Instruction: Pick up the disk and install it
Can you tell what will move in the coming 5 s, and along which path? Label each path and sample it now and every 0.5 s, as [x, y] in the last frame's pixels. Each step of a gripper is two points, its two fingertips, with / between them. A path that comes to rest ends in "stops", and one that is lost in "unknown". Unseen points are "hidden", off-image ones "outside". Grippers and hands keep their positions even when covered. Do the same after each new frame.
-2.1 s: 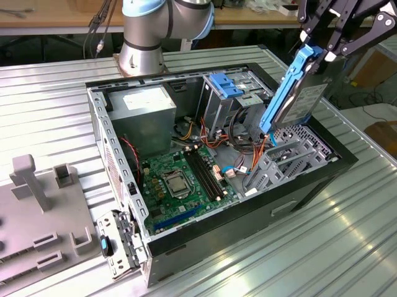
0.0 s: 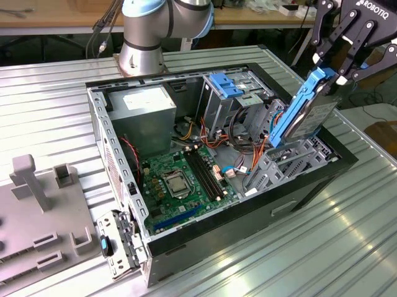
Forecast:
hard disk in blue caddy: [315, 104] [317, 106] [320, 109] [322, 112] [322, 114] [321, 115] [319, 117] [318, 118] [316, 121] [313, 125] [312, 127]
gripper: [314, 80]/[326, 92] [316, 83]/[328, 95] [318, 86]/[330, 98] [320, 90]/[332, 103] [318, 93]/[330, 105] [316, 95]/[328, 108] [315, 96]/[327, 109] [314, 97]/[326, 110] [312, 101]/[323, 113] [309, 105]/[320, 118] [308, 107]/[319, 119]

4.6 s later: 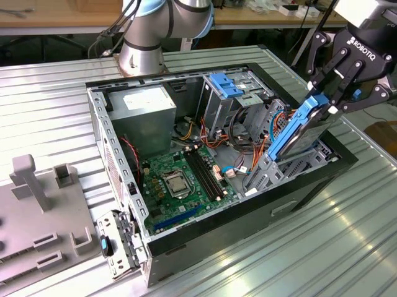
hard disk in blue caddy: [313, 126] [311, 127] [310, 129] [309, 130] [308, 132] [306, 133] [305, 135] [303, 137] [302, 139] [300, 140] [300, 141]
gripper: [309, 106]/[320, 118] [308, 107]/[318, 120] [306, 109]/[317, 121] [305, 110]/[316, 123] [304, 112]/[314, 124] [303, 114]/[313, 126] [301, 116]/[311, 128] [299, 118]/[309, 130] [298, 120]/[308, 132] [297, 122]/[307, 134] [296, 123]/[306, 135]

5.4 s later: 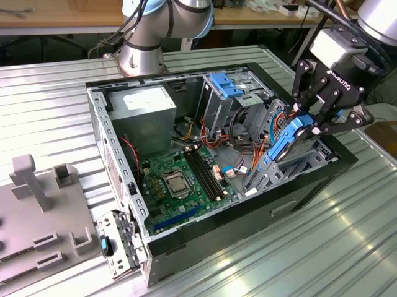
hard disk in blue caddy: [299, 142] [298, 144] [296, 146] [295, 147] [294, 148] [293, 150] [292, 151] [292, 152] [291, 153] stops
gripper: [295, 124]/[305, 136] [294, 126]/[304, 138] [292, 128]/[302, 140] [291, 130]/[300, 142] [290, 131]/[299, 143] [289, 133]/[298, 145] [288, 134]/[297, 146] [287, 136]/[296, 147] [286, 137]/[295, 149] [285, 139]/[294, 150] [284, 140]/[293, 151]

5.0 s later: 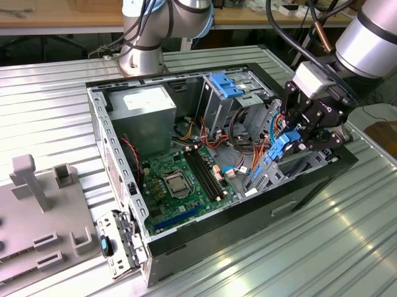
hard disk in blue caddy: [289, 155] [288, 156] [288, 157] [287, 157] [287, 158] [286, 158] [284, 161] [281, 164] [279, 166] stops

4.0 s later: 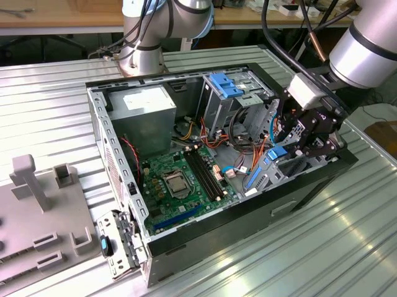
gripper: [280, 142]/[291, 157] [283, 141]/[293, 156] [289, 142]/[297, 152] [296, 144]/[298, 147] [296, 144]/[298, 147] [295, 146]/[297, 148] [293, 149]/[295, 151] [295, 146]/[297, 149] [297, 143]/[299, 146] stops

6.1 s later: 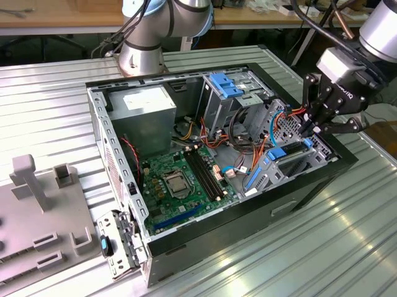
gripper: [305, 132]/[307, 135] [308, 130]/[310, 133] [312, 128]/[315, 131] [312, 127]/[315, 130] [312, 127]/[315, 129] [312, 125]/[315, 128] [312, 124]/[314, 127] [310, 119]/[312, 121] [304, 111]/[307, 113] [303, 111]/[305, 113] [301, 107]/[304, 109]

